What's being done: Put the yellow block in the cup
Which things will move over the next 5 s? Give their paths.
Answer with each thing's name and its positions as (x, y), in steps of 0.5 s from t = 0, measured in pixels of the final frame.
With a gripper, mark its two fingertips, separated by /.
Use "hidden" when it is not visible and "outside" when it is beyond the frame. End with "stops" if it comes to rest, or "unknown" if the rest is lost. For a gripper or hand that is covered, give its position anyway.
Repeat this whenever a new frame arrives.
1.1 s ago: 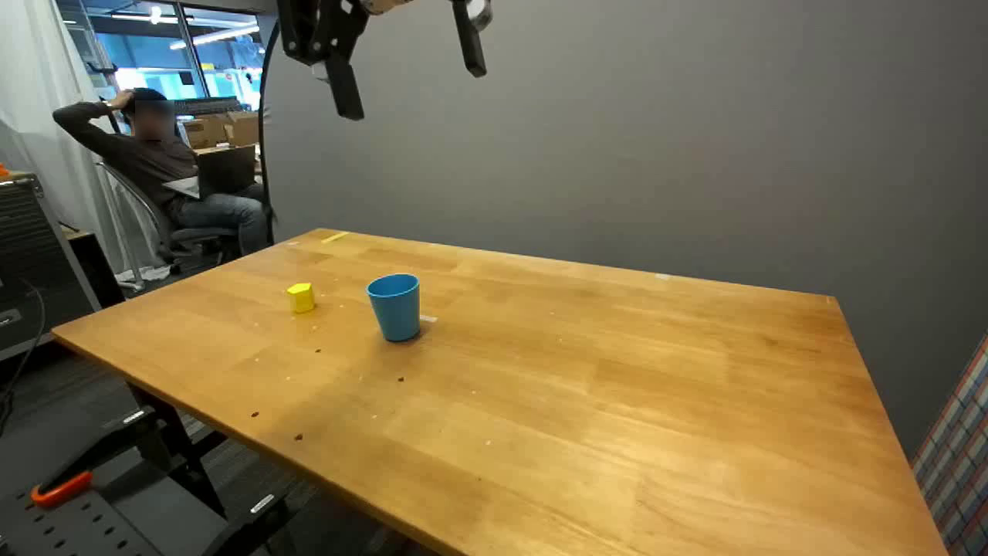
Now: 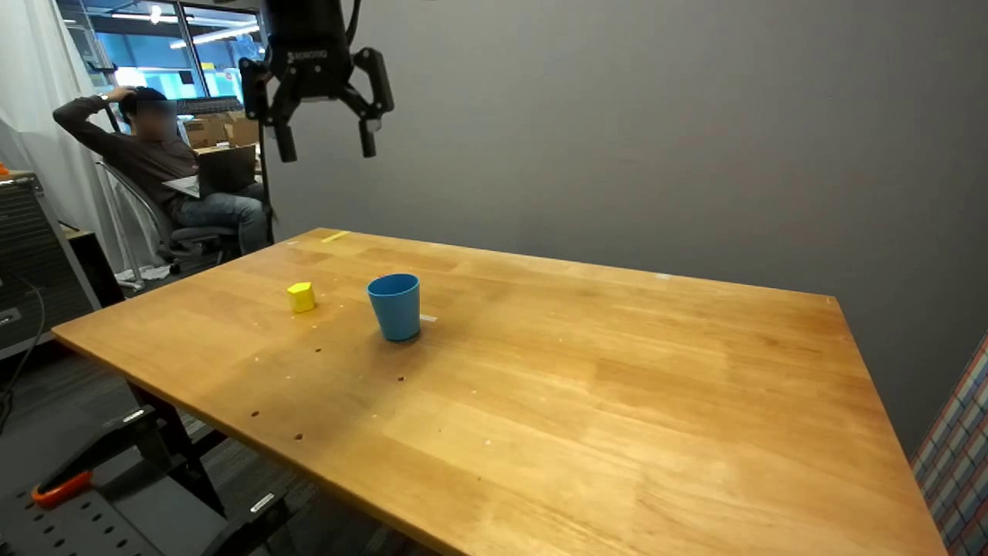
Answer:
yellow block: (301, 297) (301, 297) (301, 297) (303, 295) (305, 292) (311, 287) (363, 235) (416, 225) (393, 242) (383, 249) hidden
gripper: (369, 157)/(295, 163) (326, 223)/(261, 225) (312, 280)/(251, 283) (315, 288)/(261, 291) (325, 301)/(285, 305) (320, 295)/(295, 296) (376, 243)/(351, 247) (437, 230)/(409, 234) (412, 255)/(383, 253) (398, 264)/(369, 260) (408, 265)/(355, 258)

